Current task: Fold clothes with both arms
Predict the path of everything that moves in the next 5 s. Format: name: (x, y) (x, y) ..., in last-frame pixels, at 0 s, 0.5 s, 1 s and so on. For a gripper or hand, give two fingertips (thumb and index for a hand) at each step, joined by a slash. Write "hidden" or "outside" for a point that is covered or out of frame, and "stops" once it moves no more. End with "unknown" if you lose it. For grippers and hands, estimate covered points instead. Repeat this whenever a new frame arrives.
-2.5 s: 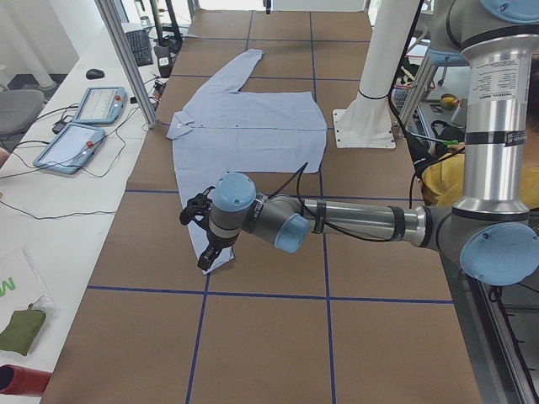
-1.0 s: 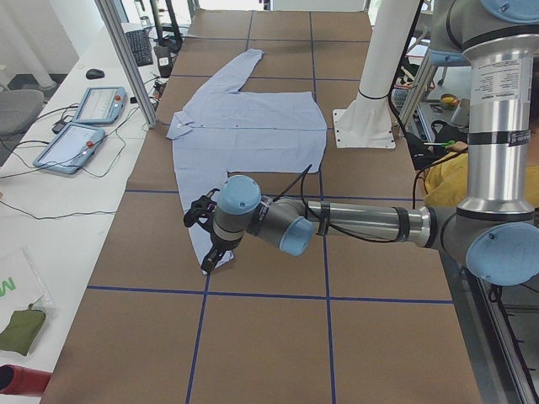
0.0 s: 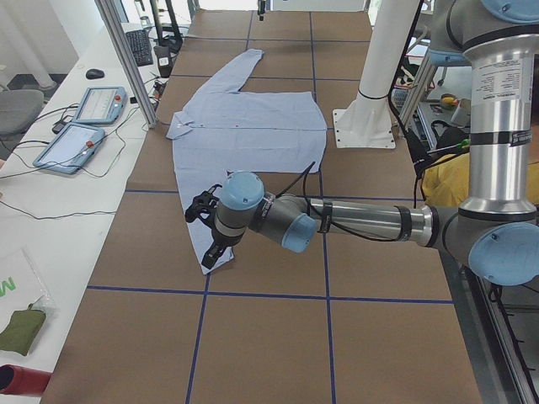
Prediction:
human hand: outside outside (431, 160)/(425, 162) (433, 159)/(426, 161) (435, 158)/(427, 160) (435, 159)/(427, 161) (436, 158)/(428, 161) (437, 157)/(430, 159) (438, 156)/(432, 157) (440, 152)/(435, 150) (442, 148)/(438, 143)
robot's right gripper: (262, 23)/(260, 18) (255, 42)/(259, 38) (255, 51)/(262, 48) (259, 53)/(265, 50) (261, 54)/(266, 52) (262, 53)/(263, 53) (254, 53)/(254, 53) (233, 73)/(233, 73) (219, 90)/(219, 90) (218, 108)/(218, 108) (218, 116)/(219, 115)

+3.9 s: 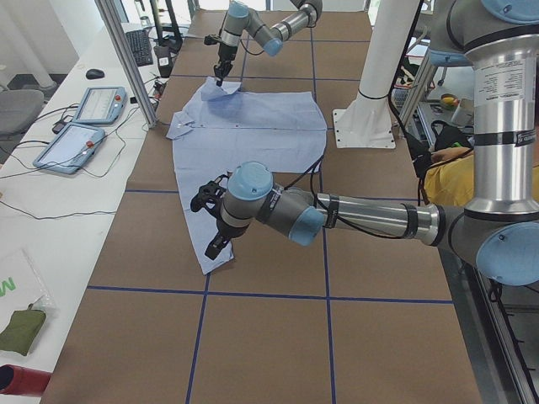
human hand: (438, 157)/(431, 158) (440, 153)/(434, 151) (441, 149)/(438, 144) (443, 146)/(440, 138) outside outside outside outside outside outside outside
robot's left gripper: (214, 254)/(232, 231) (214, 254)/(233, 231) (213, 253)/(232, 230) (214, 256)/(233, 233) (214, 264)/(227, 238) (220, 267)/(226, 240) (219, 253)/(223, 231) (223, 262)/(226, 242) (225, 265)/(227, 250) (227, 264)/(228, 253) (221, 231)/(221, 231)
robot's right gripper: (220, 86)/(220, 86) (218, 105)/(219, 105) (218, 114)/(218, 114) (218, 122)/(225, 119) (213, 116)/(224, 114) (214, 96)/(224, 96) (220, 82)/(231, 82) (221, 81)/(231, 81) (221, 81)/(232, 81) (221, 81)/(232, 80) (219, 77)/(230, 77)

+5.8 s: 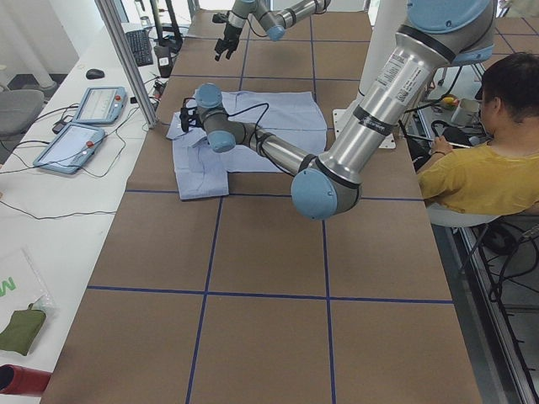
human hand: (448, 145)/(441, 137) (450, 145)/(443, 137) (449, 146)/(443, 139) (451, 146)/(446, 140) (455, 145)/(455, 140) (459, 145)/(462, 141) (456, 147)/(459, 143) stops
robot's left gripper: (212, 137)/(212, 136) (222, 97)/(222, 97) (231, 90)/(231, 89) (236, 89)/(235, 81) (241, 92)/(238, 73) (244, 109)/(242, 90) (244, 122)/(243, 103) (244, 127)/(243, 107) stops
robot's right gripper: (218, 61)/(228, 60) (222, 54)/(230, 51) (223, 52)/(232, 49) (226, 50)/(234, 47) (237, 54)/(246, 52) (268, 70)/(277, 69) (290, 81)/(300, 79) (302, 87)/(312, 84) (307, 93)/(317, 88) stops

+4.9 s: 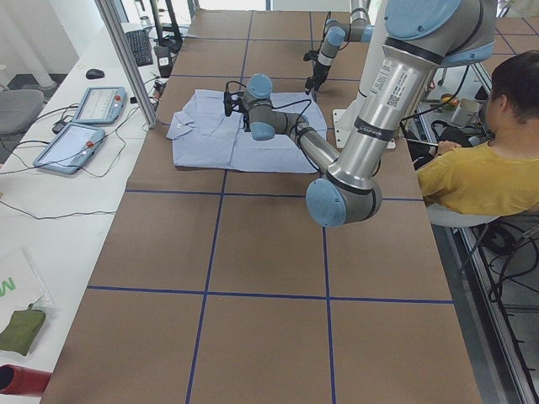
human hand: (453, 147)/(457, 144) (457, 144)/(459, 139) (460, 141)/(460, 136) outside outside outside outside outside outside outside (470, 141)/(480, 136)
robot's left gripper: (245, 128)/(244, 108) (245, 128)/(244, 108) (246, 128)/(244, 108) (254, 139)/(251, 119) (287, 170)/(282, 151) (306, 170)/(299, 155) (313, 173)/(306, 159) (314, 176)/(307, 163) (314, 175)/(309, 166) (313, 171)/(313, 171) (316, 157)/(316, 157)
robot's right gripper: (308, 95)/(316, 91) (307, 95)/(314, 91) (309, 93)/(309, 93) (305, 92)/(305, 92) stops

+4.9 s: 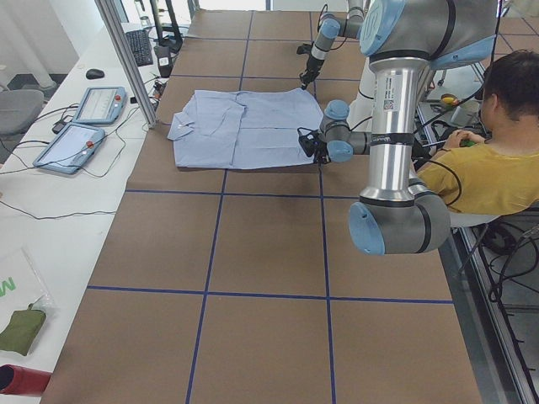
light blue shirt: (248, 130) (248, 129) (248, 129) (248, 129) (242, 130) (237, 131) (233, 131) (231, 131) (228, 132) stops
human hand: (470, 142)/(482, 138) (468, 135)/(475, 129) (467, 127)/(468, 120) (466, 121)/(462, 112) (465, 122)/(462, 114) (464, 123)/(461, 115) (464, 124)/(461, 115) (464, 124)/(461, 115) (462, 122)/(461, 114) outside outside
robot's left gripper: (316, 161)/(315, 161) (318, 143)/(318, 143) (322, 136)/(322, 136) (302, 137)/(302, 137) (271, 140)/(271, 140) (255, 135)/(255, 135) (245, 132)/(245, 132) (224, 145)/(224, 145) (210, 157)/(210, 157) (200, 158)/(200, 158) (194, 165)/(193, 164)
robot's right gripper: (304, 90)/(304, 90) (310, 81)/(310, 81) (321, 73)/(321, 73) (309, 65)/(309, 65) (289, 60)/(289, 60) (272, 60)/(272, 60) (266, 56)/(266, 56) (246, 60)/(246, 60) (231, 69)/(231, 69) (223, 77)/(224, 77) (219, 83)/(219, 83)

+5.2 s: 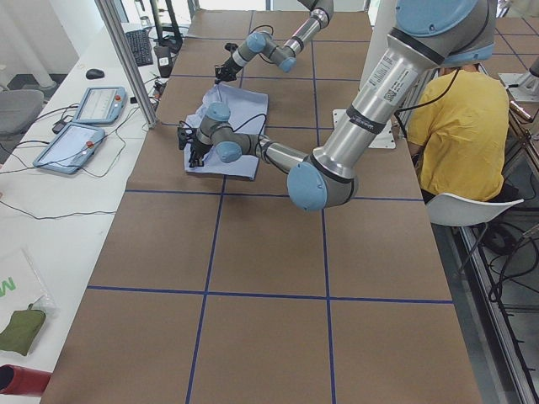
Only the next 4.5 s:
light blue shirt: (227, 134) (227, 134) (227, 135) (227, 135) (227, 135) (231, 133) (243, 128) (255, 123) (274, 118) (299, 114)
robot's left gripper: (192, 166)/(192, 164) (181, 169)/(181, 162) (181, 168)/(180, 160) (186, 161)/(186, 153) (189, 157)/(189, 149) (189, 155)/(189, 147) (190, 157)/(189, 148) (198, 152)/(198, 143) (219, 144)/(217, 134) (254, 146)/(251, 135)
robot's right gripper: (217, 84)/(217, 84) (202, 75)/(211, 80) (221, 78)/(234, 84) (250, 85)/(263, 89) (256, 92)/(268, 94) (258, 95)/(267, 96) (264, 92)/(264, 92) (296, 80)/(296, 80) (341, 76)/(342, 75) (321, 70)/(332, 66)

